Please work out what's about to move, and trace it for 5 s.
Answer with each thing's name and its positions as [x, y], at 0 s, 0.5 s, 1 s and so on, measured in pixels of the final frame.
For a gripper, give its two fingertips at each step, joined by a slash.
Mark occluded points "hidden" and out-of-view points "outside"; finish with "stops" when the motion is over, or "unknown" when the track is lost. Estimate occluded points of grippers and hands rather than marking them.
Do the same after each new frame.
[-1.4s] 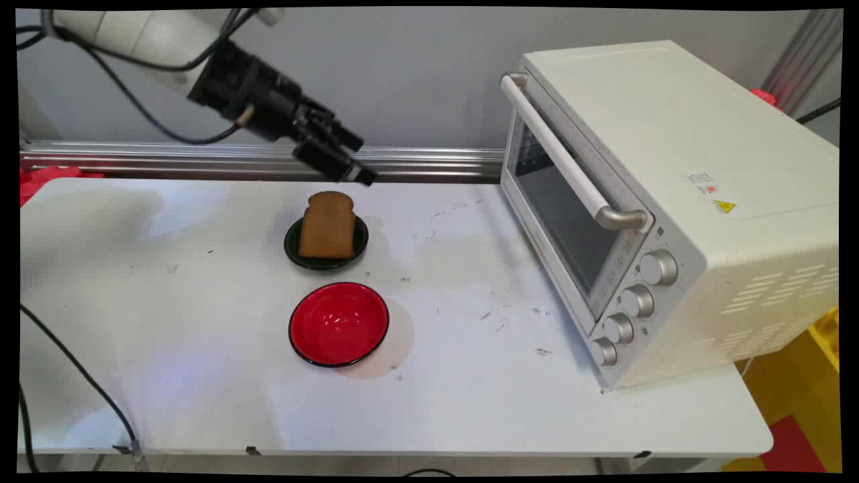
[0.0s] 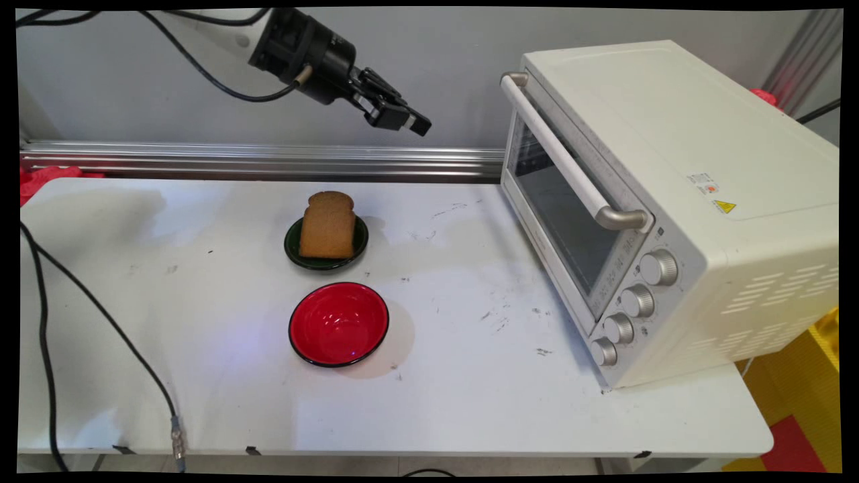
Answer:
toaster oven glass door: [564, 196] [564, 196] [564, 196] [564, 196] [564, 196] [564, 196] [563, 196] [558, 197] [542, 204] [526, 212] [514, 219]
black robot gripper: [427, 129]/[405, 109] [465, 121]/[446, 102] [523, 107]/[504, 91] [550, 112]/[531, 93] [559, 120]/[541, 100] [569, 129]/[551, 107] [573, 138]/[555, 115] [563, 148]/[547, 125] [532, 167]/[518, 142] [501, 187]/[490, 161] [481, 205]/[471, 178]

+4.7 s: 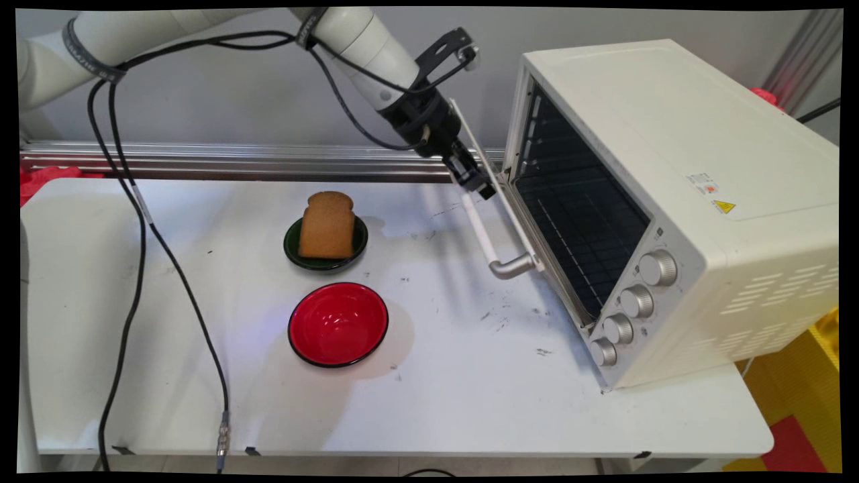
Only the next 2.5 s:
toaster oven glass door: [519, 216] [509, 222] [502, 228] [496, 234] [491, 239] [487, 243]
black robot gripper: [490, 196]/[479, 169] [474, 213]/[464, 187] [459, 223]/[451, 196] [445, 233]/[437, 205] [436, 241]/[429, 212] [428, 248]/[421, 219]

